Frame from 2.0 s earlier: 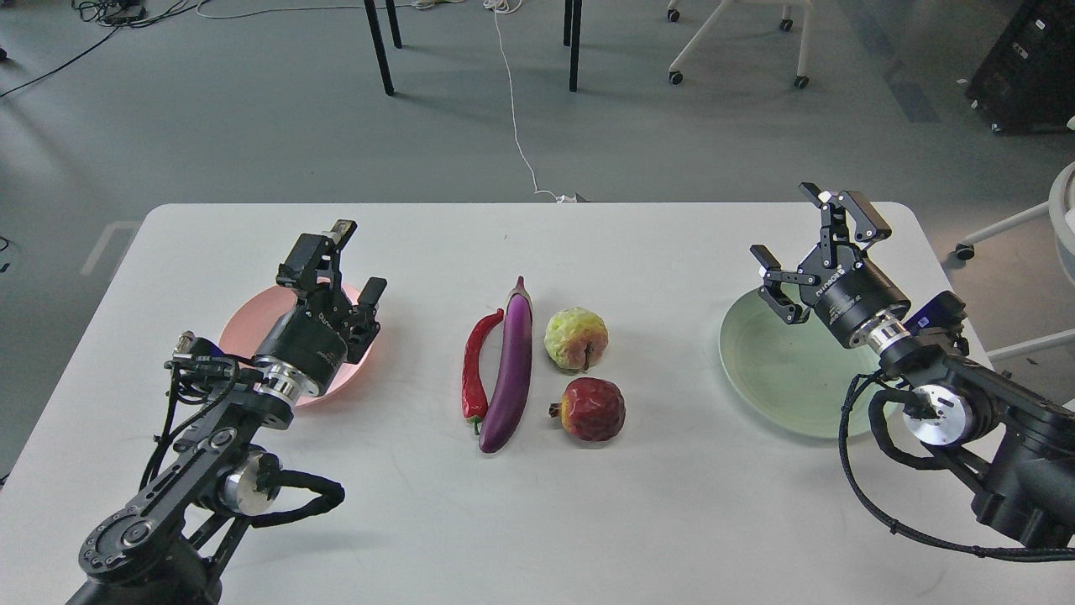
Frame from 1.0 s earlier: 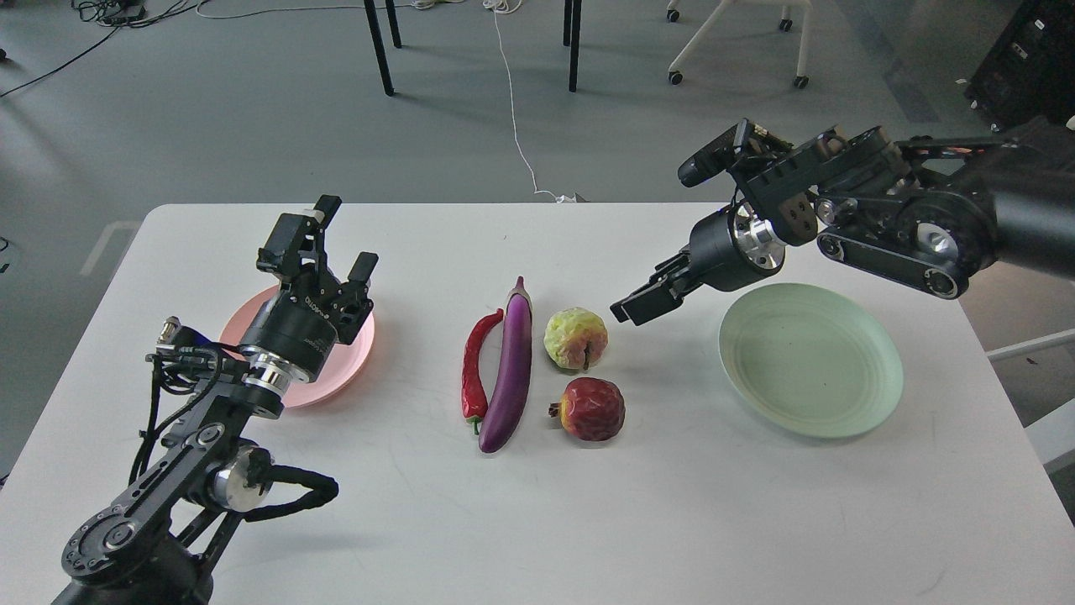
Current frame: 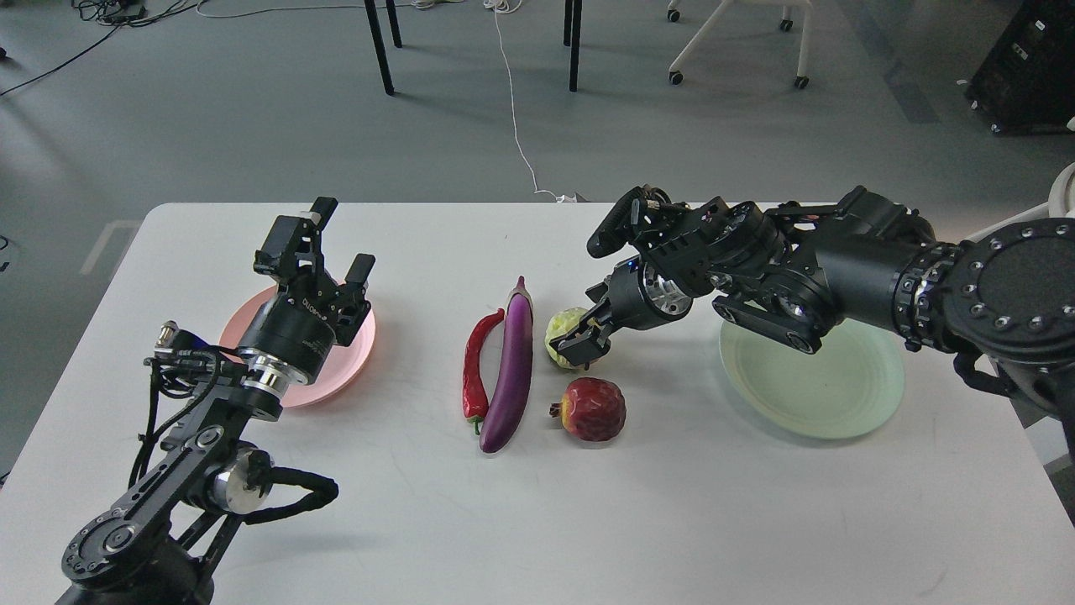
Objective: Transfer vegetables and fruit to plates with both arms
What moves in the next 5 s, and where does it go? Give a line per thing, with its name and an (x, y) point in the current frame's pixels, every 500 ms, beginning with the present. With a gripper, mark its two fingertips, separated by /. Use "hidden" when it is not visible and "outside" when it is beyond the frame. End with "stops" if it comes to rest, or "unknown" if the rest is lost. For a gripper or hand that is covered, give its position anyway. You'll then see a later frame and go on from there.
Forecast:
yellow-green peach: (576, 339) (571, 341) (715, 244) (761, 275) (807, 307) (831, 314) hidden hidden hidden hidden (828, 318)
red pomegranate: (591, 408) (591, 408) (591, 408) (591, 408) (591, 408) (591, 408) (591, 408) (589, 409) (632, 393) (750, 372) (821, 367)
robot's right gripper: (558, 346)/(590, 302) (562, 341)/(576, 320) (707, 242)/(724, 221) (816, 309)/(849, 281) (800, 293)/(847, 255) (658, 311)/(693, 262) (595, 408)/(623, 355) (575, 419)/(587, 388) (597, 326)/(608, 301) (783, 327)/(798, 300) (809, 369)/(845, 320)

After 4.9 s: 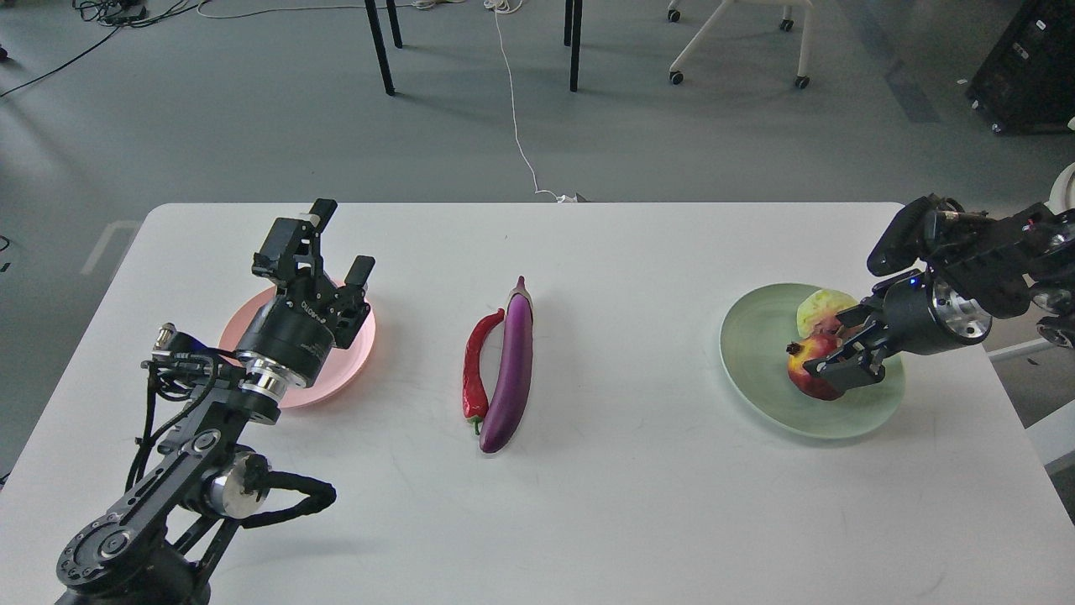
purple eggplant: (512, 368) (512, 368) (512, 368) (512, 368) (512, 368) (512, 368) (512, 368) (521, 368) (538, 327) (361, 336) (286, 342)
robot's left gripper: (327, 203)/(367, 255) (322, 196)/(360, 249) (435, 209)/(430, 249) (589, 303)/(536, 271) (546, 338)/(494, 307) (558, 349)/(508, 320) (550, 367)/(500, 339) (539, 367)/(524, 361) (569, 332)/(559, 331) (343, 308)/(332, 307) (306, 334)/(257, 331)
robot's right gripper: (811, 372)/(845, 323) (723, 182)/(760, 202) (813, 128)/(769, 191) (856, 147)/(810, 209) (873, 154)/(827, 216) (868, 156)/(823, 218) (868, 157)/(822, 218) (866, 160)/(822, 221) (864, 163)/(820, 224) (854, 166)/(811, 227) (850, 169)/(808, 230)

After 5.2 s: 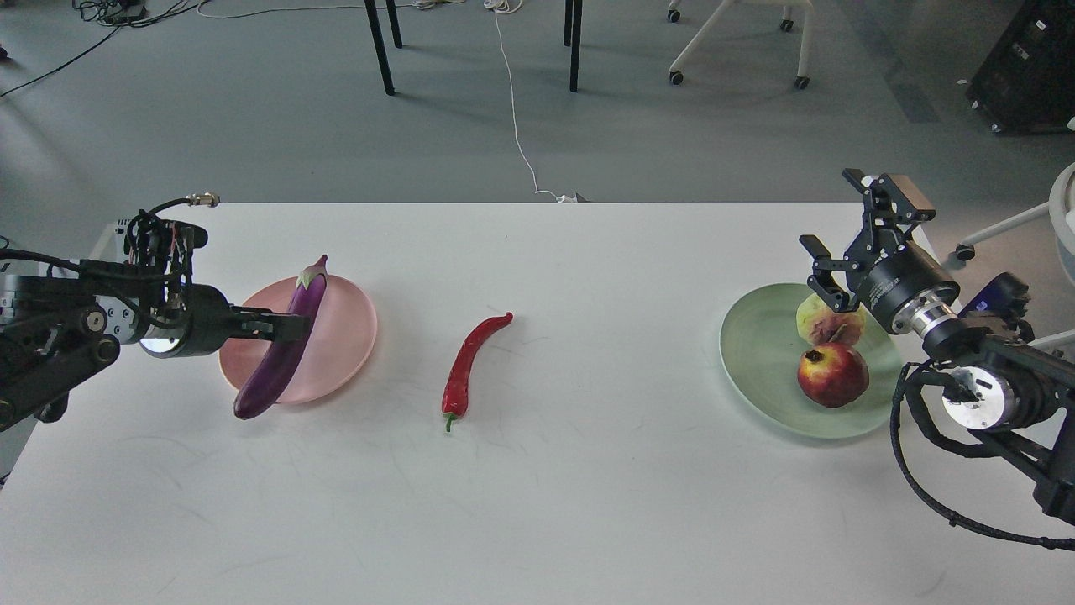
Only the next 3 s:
red chili pepper: (465, 366) (465, 366) (456, 359) (438, 346) (420, 332) (367, 325) (339, 337)
robot's left gripper: (310, 321)/(252, 316) (435, 239)/(383, 223) (512, 348)/(465, 317) (476, 360)/(461, 351) (465, 331)/(460, 330) (354, 314)/(307, 307) (379, 245)/(324, 254)

